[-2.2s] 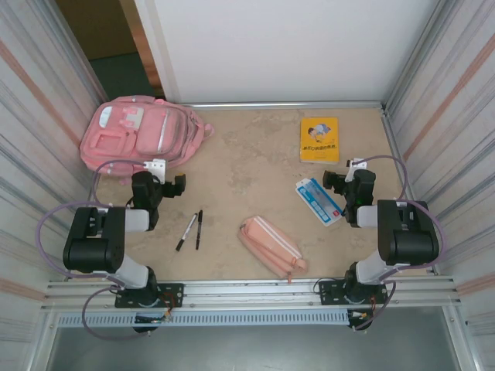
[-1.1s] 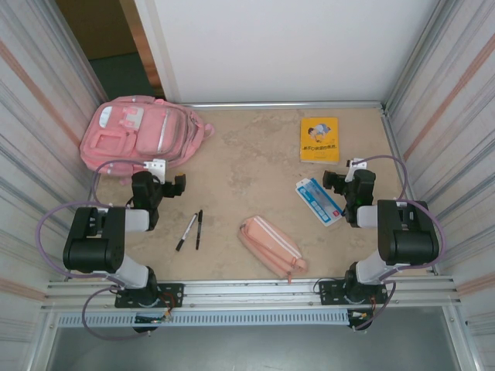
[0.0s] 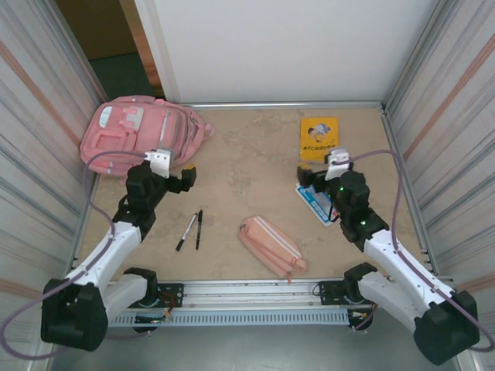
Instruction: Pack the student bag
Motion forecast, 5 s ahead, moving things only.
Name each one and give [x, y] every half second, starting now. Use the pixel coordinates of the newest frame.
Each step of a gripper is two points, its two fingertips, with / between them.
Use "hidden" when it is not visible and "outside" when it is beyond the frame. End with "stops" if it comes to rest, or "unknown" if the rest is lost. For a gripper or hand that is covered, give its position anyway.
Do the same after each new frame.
pink backpack: [143, 134] [143, 134] [143, 134] [143, 134] [157, 136] [193, 141] [211, 149] [224, 158] stops
robot's left gripper: [164, 157]/[191, 164] [160, 185]/[184, 179] [173, 149]/[191, 145] [190, 136]/[206, 135] [200, 133]/[200, 133] [236, 145]/[236, 145] [249, 163]/[249, 163] [233, 197]/[233, 199] [240, 201]/[239, 211] [239, 201]/[239, 202] [238, 197]/[238, 197]
robot's right gripper: [303, 161]/[333, 155] [230, 230]/[247, 207] [221, 238]/[237, 214] [220, 236]/[236, 212] [221, 233]/[239, 210] [259, 195]/[285, 184] [293, 178]/[314, 175] [272, 197]/[286, 195] [256, 194]/[267, 194] [254, 194]/[262, 194] [252, 183]/[258, 184]

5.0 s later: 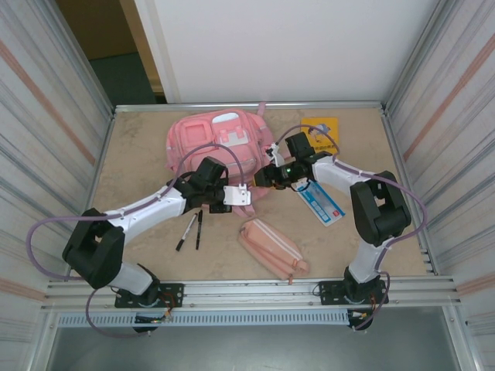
robot's left gripper: [238, 197]/[238, 197] [238, 198]/[238, 198] [238, 197]/[238, 197] [238, 197]/[238, 197] [238, 197]/[238, 198] [238, 197]/[238, 197] [239, 194]/[239, 196] [227, 182]/[229, 198] [232, 192]/[233, 209] [231, 203]/[231, 204] [231, 194]/[231, 194]
robot's right gripper: [251, 183]/[258, 184] [245, 184]/[252, 185] [242, 184]/[248, 187] [244, 186]/[248, 188] [250, 189]/[250, 189] [276, 181]/[276, 181] [254, 182]/[261, 181] [267, 190]/[277, 189] [261, 197]/[272, 195] [259, 198]/[270, 196] [247, 189]/[259, 184]

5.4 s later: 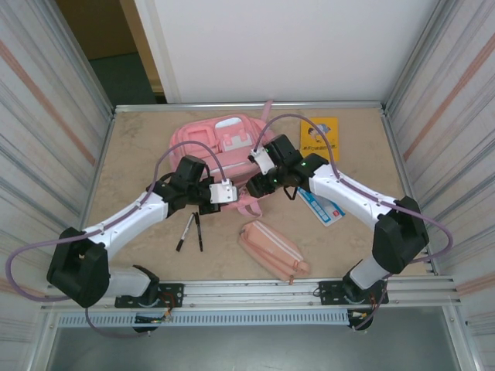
pink backpack: [224, 162] [225, 163] [225, 163] [226, 164] [228, 165] [230, 166] [233, 168] [235, 171] [235, 171] [235, 170] [235, 167]
robot's left gripper: [231, 197]/[231, 197] [230, 199]/[230, 200] [230, 199]/[230, 199] [230, 198]/[230, 198] [232, 197]/[232, 197] [233, 196]/[233, 196] [223, 193]/[223, 193] [224, 191]/[224, 191] [225, 184]/[225, 184] [226, 182]/[226, 183] [230, 185]/[230, 185]
robot's right gripper: [248, 186]/[259, 179] [240, 193]/[249, 186] [247, 186]/[252, 184] [250, 184]/[250, 184] [265, 179]/[265, 179] [279, 174]/[279, 173] [288, 160]/[288, 160] [296, 156]/[296, 156] [289, 155]/[291, 156] [302, 147]/[311, 151] [276, 174]/[290, 173]

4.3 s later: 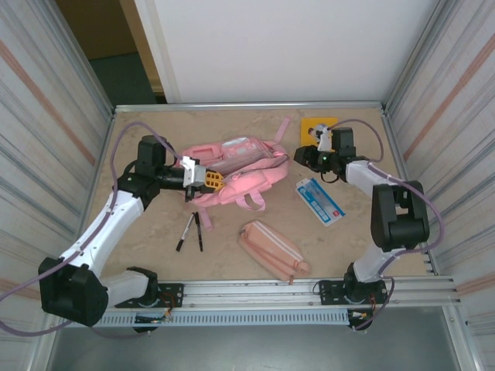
pink backpack: [235, 171] [235, 168] [234, 164] [231, 163] [231, 162] [230, 162] stops
robot's left gripper: [225, 182]/[225, 182] [228, 183]/[228, 183] [235, 190]/[235, 190] [222, 173]/[228, 185] [232, 210]/[244, 214] [252, 206]/[266, 208] [241, 208]/[255, 209] [245, 201]/[255, 201] [245, 203]/[254, 202] [247, 205]/[248, 205] [249, 200]/[249, 200]
robot's right gripper: [294, 154]/[299, 157] [290, 158]/[303, 158] [275, 177]/[291, 176] [288, 186]/[305, 187] [272, 184]/[286, 191] [267, 185]/[274, 190] [266, 185]/[268, 186] [263, 183]/[266, 185] [262, 183]/[265, 184] [262, 182]/[265, 183] [260, 175]/[272, 182]

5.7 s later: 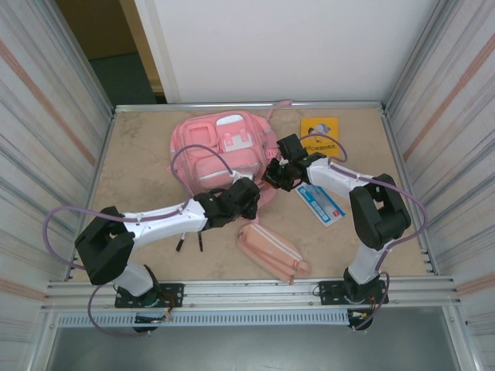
robot's left gripper: [252, 200]/[253, 200] [237, 197]/[238, 197] [238, 197]/[239, 198] [262, 188]/[262, 188] [263, 193]/[263, 193] [234, 196]/[235, 196] [260, 197]/[261, 197] [254, 200]/[254, 200] [198, 188]/[199, 188] [192, 182]/[195, 182] [187, 189]/[200, 187]
robot's right gripper: [263, 179]/[263, 179] [268, 157]/[268, 157] [272, 152]/[280, 161] [264, 175]/[274, 188] [267, 185]/[269, 187] [270, 181]/[270, 182] [261, 177]/[272, 193] [264, 191]/[264, 192] [260, 187]/[260, 187] [248, 192]/[249, 194] [250, 190]/[257, 201]

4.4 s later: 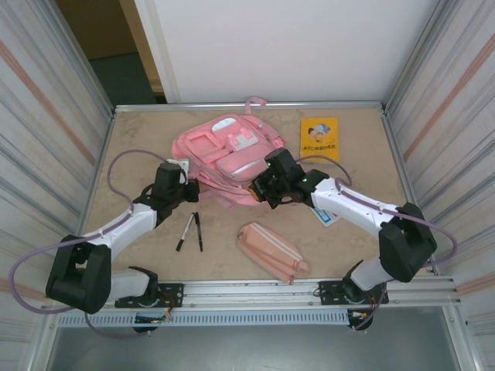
robot's left gripper: [195, 182]/[196, 182] [187, 189]/[198, 186] [211, 208]/[226, 210] [227, 200]/[244, 205] [236, 184]/[254, 198] [261, 166]/[274, 181] [263, 165]/[264, 165] [247, 132]/[247, 132] [246, 148]/[246, 148] [235, 152]/[241, 159] [269, 168]/[281, 174]
robot's right gripper: [250, 189]/[250, 190] [247, 194]/[252, 205] [316, 141]/[330, 155] [309, 156]/[335, 165] [327, 144]/[351, 159] [323, 161]/[349, 174] [317, 171]/[342, 184] [298, 173]/[319, 186] [313, 166]/[332, 181] [330, 145]/[346, 154] [336, 154]/[347, 158]

